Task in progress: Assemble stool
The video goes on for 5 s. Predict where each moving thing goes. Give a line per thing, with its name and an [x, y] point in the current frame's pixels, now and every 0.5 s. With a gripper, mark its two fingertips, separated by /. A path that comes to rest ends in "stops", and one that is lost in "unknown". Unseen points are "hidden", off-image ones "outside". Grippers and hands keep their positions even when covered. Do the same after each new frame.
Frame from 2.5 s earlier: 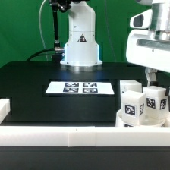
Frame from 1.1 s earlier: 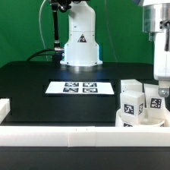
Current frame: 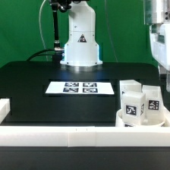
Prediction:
white tagged stool leg: [134, 108] [134, 108] [134, 108] [134, 108] [134, 108] [134, 108] [134, 108] [134, 108] [134, 108] [130, 108] [127, 107]
gripper: [165, 83]/outside [155, 79]/outside [149, 80]/outside [145, 81]/outside [150, 83]/outside [150, 84]/outside [157, 87]/[163, 82] [156, 93]/[162, 87] [153, 98]/[160, 92] [154, 97]/[158, 93] [152, 96]/[159, 94]

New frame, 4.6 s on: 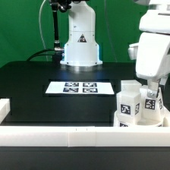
white tagged stool leg: [152, 104] [152, 104] [152, 103] [153, 103] [153, 104] [154, 105] [156, 105] [158, 105] stops
white tagged stool leg: [129, 108] [127, 107] [123, 104] [122, 101] [122, 101] [122, 100] [122, 100] [123, 102] stops
white tagged stool leg: [131, 96] [132, 96] [135, 95] [140, 95] [143, 96] [145, 96] [144, 96] [142, 96] stops
gripper: [154, 96]/[158, 93] [151, 96]/[160, 94] [147, 94]/[163, 95] [149, 93]/[166, 96] [146, 94]/[160, 97] [148, 94]/[159, 97] [152, 94]/[157, 97] [158, 95]/[157, 98] [161, 86]/[160, 90] [160, 82]/[167, 85] [156, 81]/outside

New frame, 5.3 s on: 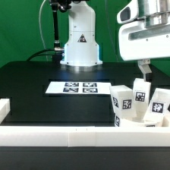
gripper: [152, 82]/outside [148, 82]/outside [148, 83]/outside [146, 86]/outside [150, 86]/[164, 84] [148, 84]/[164, 82] [145, 87]/[161, 81] [145, 90]/[161, 85] [144, 98]/[160, 92] [149, 97]/[162, 92] [150, 96]/[159, 93]

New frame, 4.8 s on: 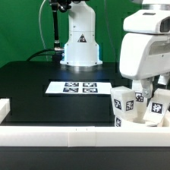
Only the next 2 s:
white tagged stool leg: [158, 107] [155, 107] [150, 108] [143, 107] [140, 107]
white tagged stool leg: [124, 104] [123, 102] [121, 99] [118, 98] [117, 97]
white tagged stool leg: [140, 96] [143, 96] [151, 96] [151, 97] [150, 96]
round white stool seat: [139, 120] [139, 120] [139, 119] [135, 118] [134, 118]
gripper: [150, 96]/[159, 93] [149, 96]/[160, 94] [142, 95]/[159, 96] [134, 94]/[152, 97] [122, 82]/[152, 86]

